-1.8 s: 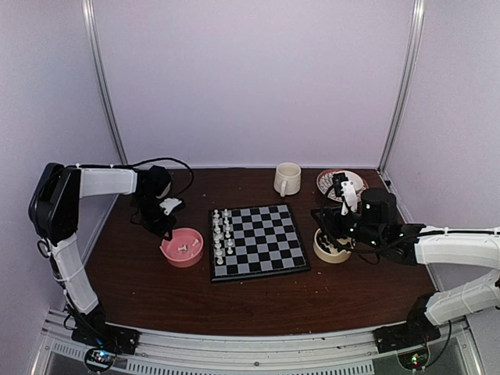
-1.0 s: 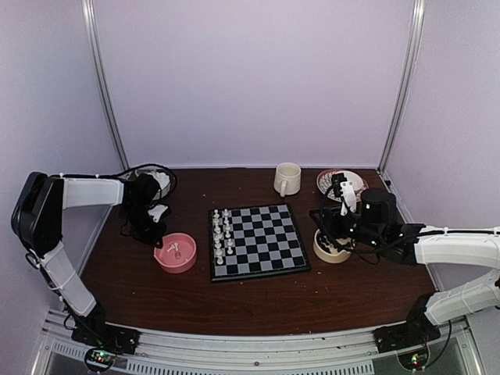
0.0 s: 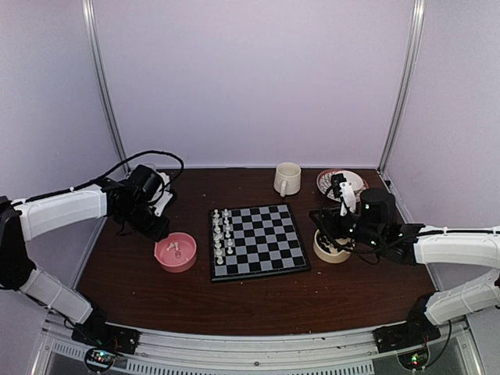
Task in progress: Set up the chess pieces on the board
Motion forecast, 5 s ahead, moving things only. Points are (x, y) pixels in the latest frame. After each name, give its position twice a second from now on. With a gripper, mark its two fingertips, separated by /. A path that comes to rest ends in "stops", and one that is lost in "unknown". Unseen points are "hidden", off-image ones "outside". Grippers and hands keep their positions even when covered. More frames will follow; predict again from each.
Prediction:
white chess rook: (170, 247) hidden hidden hidden (180, 237) (192, 236) (198, 233) hidden hidden hidden (219, 231)
white chess pawn: (176, 245) (176, 245) hidden (186, 245) stops
left gripper: (158, 241)/(167, 237) (165, 252)/(173, 248) (170, 251)/(175, 248) (170, 248)/(173, 246) (178, 238)/(182, 234) (191, 233)/(194, 229) (197, 230)/(199, 226) (198, 230)/(200, 225) (198, 230)/(201, 225) (198, 230)/(201, 223) (190, 226)/(196, 218)
right gripper: (313, 220)/(309, 213) (313, 220)/(309, 213) (313, 221)/(309, 213) (312, 221)/(309, 213) (296, 232)/(291, 223) (265, 245)/(260, 236) (221, 252)/(215, 243) (208, 249)/(203, 240) (203, 244)/(199, 235) (200, 239)/(199, 233) (219, 236)/(218, 231)

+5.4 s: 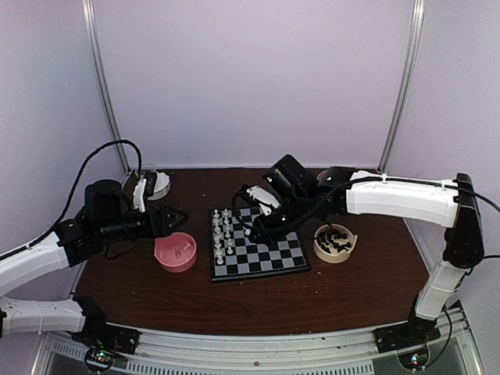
white chess rook: (248, 232) hidden hidden hidden (292, 257) (292, 257) (292, 257) hidden hidden hidden hidden
left gripper: (184, 223)/(188, 215) (183, 230)/(188, 223) (182, 232)/(187, 224) (181, 232)/(187, 224) (180, 224)/(187, 217) (176, 237)/(184, 227) (168, 237)/(178, 226) stops
right gripper: (250, 237)/(249, 232) (284, 265)/(286, 261) (292, 260)/(294, 256) (293, 259)/(296, 255) (291, 255)/(290, 248) (291, 253)/(285, 244) (294, 254)/(286, 246) (294, 259)/(290, 254) (275, 260)/(272, 257) (249, 261)/(246, 258) (230, 266)/(227, 263)

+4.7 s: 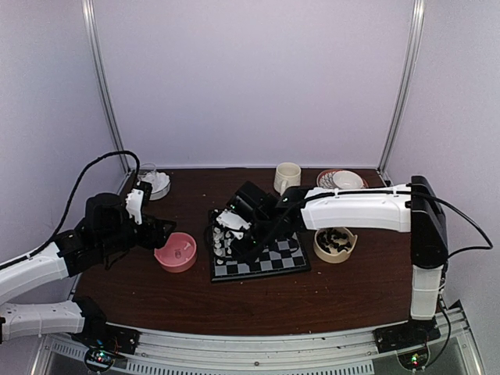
white chess pawn: (187, 246) (187, 246) (187, 246) (187, 246) (187, 246) (187, 246) (187, 246) hidden hidden hidden (182, 259)
left gripper: (166, 235)/(176, 223) (165, 235)/(175, 223) (165, 235)/(175, 223) (165, 235)/(175, 223) (166, 236)/(176, 225) (171, 247)/(181, 236) (177, 255)/(186, 246) (181, 257)/(189, 248) (182, 255)/(190, 248) (180, 253)/(189, 245) (176, 250)/(186, 241)
right gripper: (241, 261)/(237, 258) (224, 269)/(221, 266) (223, 270)/(220, 267) (223, 272)/(219, 267) (225, 272)/(219, 266) (236, 267)/(228, 259) (246, 262)/(237, 252) (257, 255)/(247, 245) (267, 249)/(257, 239) (267, 246)/(258, 236) (271, 241)/(262, 232)

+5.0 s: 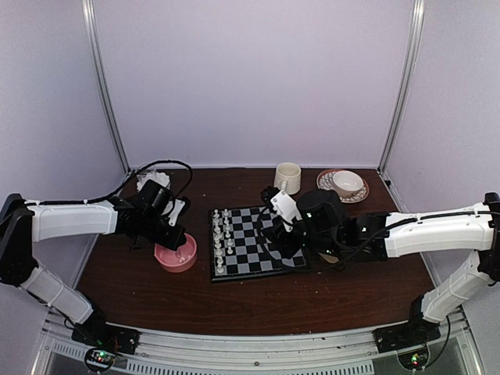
left gripper: (176, 250)/(186, 241) (174, 256)/(183, 248) (175, 261)/(184, 256) (177, 260)/(185, 255) (176, 258)/(183, 253) (175, 255)/(181, 250) (177, 251)/(183, 247) (180, 249)/(184, 246) stops

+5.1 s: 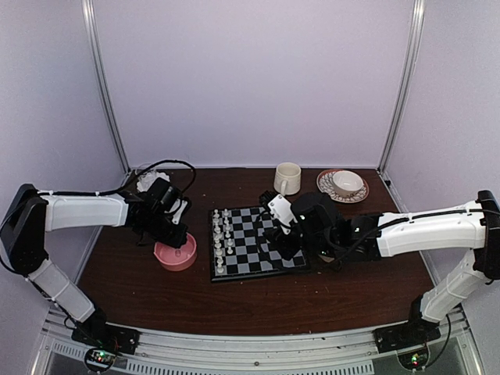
white chess pawn: hidden (198, 245) (215, 247) (235, 249) (256, 252) hidden hidden hidden hidden hidden hidden
left gripper: (179, 247)/(183, 244) (194, 244)/(199, 241) (208, 241)/(215, 237) (222, 237)/(231, 232) (236, 234)/(246, 228) (215, 234)/(226, 222) (183, 236)/(195, 216) (176, 237)/(189, 215) (177, 238)/(191, 216) (179, 242)/(193, 219) (181, 244)/(196, 221)
right gripper: (272, 242)/(264, 233) (276, 238)/(267, 228) (279, 243)/(271, 233) (283, 251)/(276, 241) (286, 259)/(280, 249) (278, 261)/(272, 251) (266, 262)/(260, 252) stops

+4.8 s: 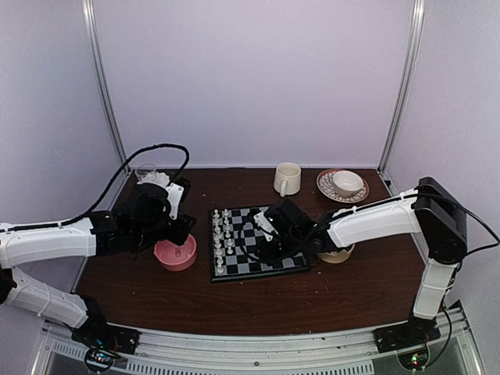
left gripper: (180, 244)/(195, 221) (181, 244)/(196, 222) (181, 245)/(196, 222) (182, 246)/(198, 223) (183, 247)/(199, 224) (183, 247)/(199, 224) (183, 247)/(200, 224) (183, 247)/(201, 224) (184, 247)/(202, 224) (195, 247)/(211, 228) (213, 248)/(227, 235)
right gripper: (265, 262)/(259, 254) (267, 263)/(259, 255) (278, 263)/(271, 254) (281, 265)/(277, 258) (279, 267)/(275, 259) (277, 267)/(274, 260) (276, 267)/(273, 261) (275, 266)/(273, 259) (274, 264)/(271, 258) (277, 261)/(273, 254) (281, 258)/(276, 250)

